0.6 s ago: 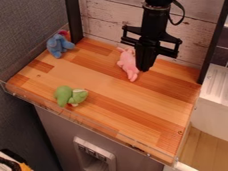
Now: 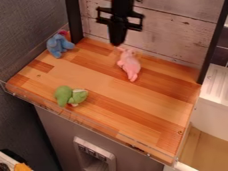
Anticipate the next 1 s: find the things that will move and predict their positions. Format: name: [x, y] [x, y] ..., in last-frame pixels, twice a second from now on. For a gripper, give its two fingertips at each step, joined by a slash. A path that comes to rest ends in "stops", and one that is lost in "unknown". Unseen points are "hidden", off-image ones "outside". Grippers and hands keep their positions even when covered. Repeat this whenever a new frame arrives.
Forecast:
black robot gripper: [114, 45]/[118, 46] [86, 32]/[90, 32] [76, 30]/[87, 31]

